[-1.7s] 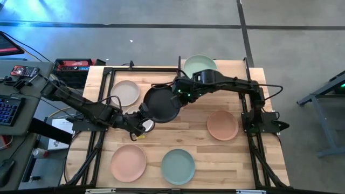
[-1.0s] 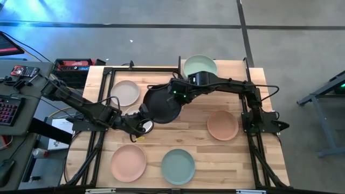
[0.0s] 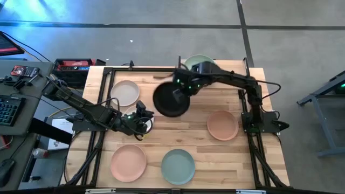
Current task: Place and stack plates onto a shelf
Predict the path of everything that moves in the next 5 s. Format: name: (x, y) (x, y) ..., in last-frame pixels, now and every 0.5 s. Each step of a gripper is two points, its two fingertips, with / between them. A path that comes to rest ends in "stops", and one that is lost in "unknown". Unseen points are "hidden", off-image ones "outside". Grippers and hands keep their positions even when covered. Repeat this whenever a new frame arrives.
black plate: (171, 100) (183, 85) (194, 69) (202, 63) (200, 66) (200, 67) stops
robot's left gripper: (154, 113)/(153, 115) (153, 104)/(154, 107) (152, 95)/(153, 98) (150, 87)/(151, 90) (149, 85)/(150, 88) (149, 85)/(150, 88) (149, 85)/(150, 88) (149, 85)/(150, 88) (145, 95)/(147, 98) (144, 115)/(145, 117) (139, 132)/(138, 135)
robot's right gripper: (186, 94)/(186, 94) (193, 76)/(193, 76) (206, 59)/(206, 59) (217, 62)/(217, 62) (214, 63)/(214, 63) (214, 63)/(214, 63) (213, 62)/(215, 61) (213, 59)/(216, 58) (200, 77)/(201, 76) (192, 100)/(194, 98) (181, 117)/(184, 115)

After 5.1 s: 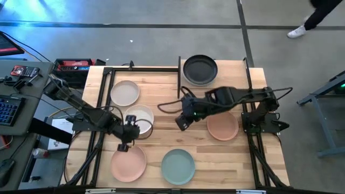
pink plate: (128, 163) (128, 163) (128, 163) (128, 163) (127, 164) (131, 157) (141, 141) (155, 113) (162, 95) (164, 89) (165, 89)
robot's left gripper: (137, 135)/(137, 138) (136, 142)/(135, 145) (136, 144)/(135, 147) (137, 145)/(135, 148) (136, 147)/(136, 147) (134, 140)/(134, 140) (137, 123)/(137, 123) (143, 99)/(143, 99) (145, 83)/(145, 83) (149, 78)/(149, 78) (151, 78)/(151, 78)
robot's right gripper: (180, 120)/(184, 117) (181, 129)/(184, 127) (180, 130)/(183, 127) (180, 129)/(183, 127) (180, 129)/(183, 126) (180, 129)/(183, 126) (179, 119)/(183, 115) (178, 98)/(183, 94) (179, 91)/(183, 88) (179, 88)/(183, 85) (181, 86)/(182, 86)

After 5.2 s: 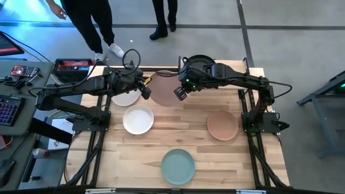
pink plate: (165, 89) (165, 92) (174, 83) (186, 72) (197, 61) (201, 61) (199, 63) stops
robot's left gripper: (151, 79)/(151, 79) (152, 80)/(154, 81) (154, 78)/(156, 81) (151, 73)/(153, 76) (151, 72)/(153, 75) (148, 69)/(151, 72) stops
robot's right gripper: (182, 86)/(182, 86) (182, 87)/(182, 87) (185, 86)/(185, 86) (197, 75)/(197, 75) (211, 56)/(211, 56) (215, 58)/(215, 58) stops

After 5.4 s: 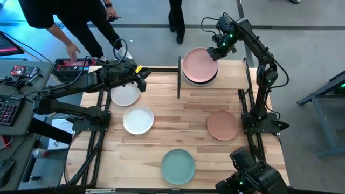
robot's right gripper: (214, 61)/(214, 61) (210, 62)/(210, 62) (216, 58)/(216, 58) (220, 66)/(220, 66) (217, 64)/(217, 64) (216, 64)/(216, 64) (216, 64)/(216, 64) (216, 64)/(216, 64) (216, 64)/(216, 64) (213, 63)/(215, 63) (216, 66)/(219, 66)

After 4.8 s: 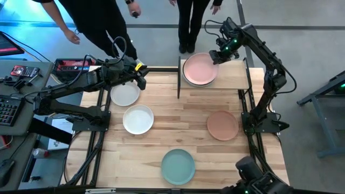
robot's left gripper: (147, 66)/(150, 69) (147, 66)/(150, 69) (147, 66)/(150, 69) (147, 66)/(150, 69) (150, 80)/(152, 83) (149, 99)/(150, 103) (148, 110)/(148, 114) stops
robot's right gripper: (214, 64)/(216, 64) (216, 68)/(219, 67) (201, 74)/(204, 73) (195, 98)/(198, 97) (192, 132)/(196, 130) (187, 153)/(191, 152) (189, 160)/(193, 158) (191, 161)/(195, 160) (190, 162)/(194, 161) (193, 163)/(193, 163) (192, 157)/(192, 157)

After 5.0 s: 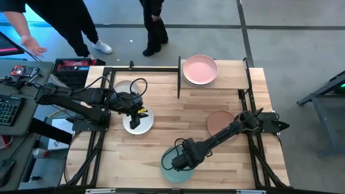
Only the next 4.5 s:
teal plate: (178, 164) (183, 150) (188, 116) (202, 83) (221, 57) (227, 59) (233, 60) (237, 62) (231, 72) (229, 73)
robot's left gripper: (147, 112)/(148, 115) (148, 112)/(148, 115) (148, 109)/(148, 113) (147, 100)/(149, 103) (145, 90)/(147, 93) (143, 84)/(146, 87) stops
robot's right gripper: (192, 157)/(192, 157) (197, 144)/(197, 144) (202, 115)/(202, 115) (219, 74)/(219, 74) (241, 54)/(241, 54) (249, 51)/(249, 51) (248, 65)/(248, 65) (254, 61)/(254, 61) (247, 71)/(247, 71) (245, 75)/(245, 75)

